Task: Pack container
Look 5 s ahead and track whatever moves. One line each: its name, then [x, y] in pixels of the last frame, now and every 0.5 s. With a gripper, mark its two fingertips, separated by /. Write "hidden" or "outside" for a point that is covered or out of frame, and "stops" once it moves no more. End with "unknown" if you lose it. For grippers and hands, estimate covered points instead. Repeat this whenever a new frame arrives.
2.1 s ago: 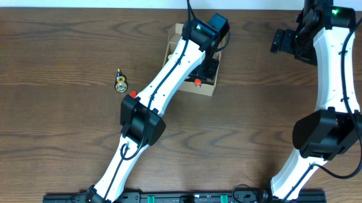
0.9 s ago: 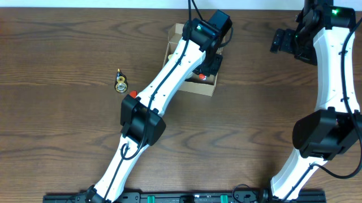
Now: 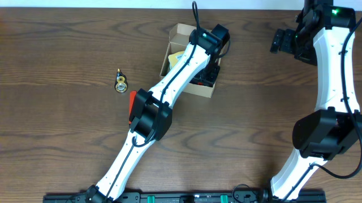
robot's left gripper: [198, 81]/[205, 83] [197, 73]/[206, 76] [186, 45]/[199, 50] [96, 45]/[115, 46] [95, 71]/[116, 71] [107, 83]/[131, 82] [107, 80]/[131, 77] [106, 91]/[129, 87] [108, 90]/[128, 86] [110, 89]/[126, 86] [112, 87]/[124, 86]

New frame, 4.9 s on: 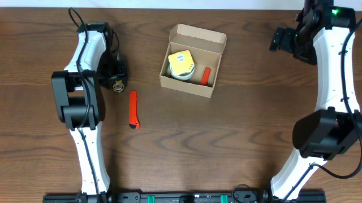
correction tape dispenser: [118, 82] [118, 82] [119, 82] [122, 60] [159, 49] [195, 67] [203, 72] [209, 76] hidden hidden hidden
robot's left gripper: [111, 88]/[125, 86] [113, 87]/[124, 86] [115, 87]/[125, 86] [111, 65]/[122, 64] [156, 47]/[168, 49] [190, 66]/[202, 70] [200, 68]/[210, 72] [200, 77]/[209, 81] [196, 76]/[210, 82] [189, 62]/[206, 69] [153, 41]/[174, 47]

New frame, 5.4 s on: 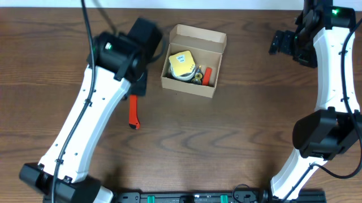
red utility knife: [134, 110] [134, 110] [134, 110] [134, 110] [134, 110] [136, 104] [142, 80] [148, 55] [194, 61] [204, 64] [202, 66]
robot's left gripper: [111, 85]/[133, 88] [124, 111]/[147, 111] [122, 111]/[143, 110] [124, 115]/[145, 114] [131, 114]/[138, 113] [133, 114]/[137, 114] [130, 97]/[134, 97] [141, 57]/[146, 58] [198, 62]/[203, 64] [202, 68]/[206, 69] [198, 68]/[202, 70]

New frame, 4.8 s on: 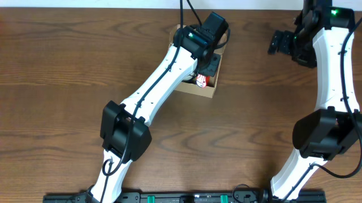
red utility knife: [205, 64] [199, 68] [196, 70] hidden hidden [193, 76] [194, 78] stops
robot's left gripper: [201, 66]/[205, 68] [194, 71]/[197, 74] [196, 66]/[196, 70] [189, 59]/[189, 63] [187, 69]/[187, 73] [188, 71]/[188, 75] [189, 66]/[190, 79] [191, 60]/[192, 73] [184, 50]/[185, 52] [172, 36]/[174, 38] [118, 42]/[118, 43]
robot's right gripper: [270, 52]/[298, 62] [268, 57]/[295, 66] [268, 56]/[295, 66] [268, 57]/[295, 67] [268, 58]/[295, 67] [268, 58]/[295, 67] [268, 57]/[295, 67] [268, 57]/[295, 67] [268, 58]/[295, 67] [264, 57]/[288, 66] [242, 62]/[242, 62]

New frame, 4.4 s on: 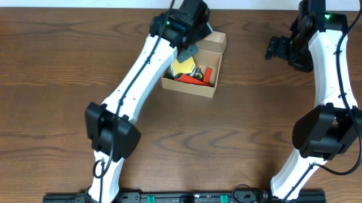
robot's left gripper: [178, 43]/[179, 44] [117, 36]/[120, 37] [125, 50]/[126, 50] [142, 64]/[142, 64] [151, 76]/[152, 76] [164, 77]/[164, 77] [156, 74]/[157, 74] [146, 62]/[146, 62] [152, 62]/[153, 62] [162, 73]/[162, 73] [161, 82]/[161, 82]
robot's right gripper: [267, 57]/[294, 67] [248, 61]/[248, 61] [222, 66]/[222, 66] [226, 59]/[226, 59] [234, 49]/[234, 49] [235, 49]/[235, 49] [239, 51]/[239, 51] [245, 47]/[245, 47] [236, 57]/[236, 57] [234, 51]/[234, 51] [228, 44]/[228, 44]

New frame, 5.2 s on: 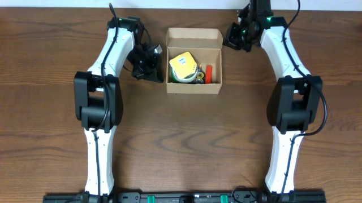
cardboard box with lid: [194, 61] [193, 60] [193, 60] [193, 60] [193, 60] [193, 60] [193, 60] [194, 58] [194, 54] [194, 52] [194, 61]
robot's left gripper: [162, 82]/[162, 82] [156, 76]/[157, 76] [144, 45]/[145, 45] [151, 37]/[151, 36] [153, 49]/[153, 48] [163, 52]/[163, 52] [164, 52]/[164, 51] [164, 49]/[165, 48] [168, 42]/[169, 42] [172, 31]/[172, 31] [173, 19]/[173, 18]
robot's right gripper: [223, 42]/[223, 42] [226, 45]/[226, 45] [235, 48]/[235, 48] [233, 46]/[233, 46] [231, 50]/[231, 50] [223, 53]/[223, 53] [222, 46]/[222, 46] [217, 44]/[217, 44] [213, 38]/[213, 38] [211, 38]/[211, 38] [215, 33]/[215, 33]

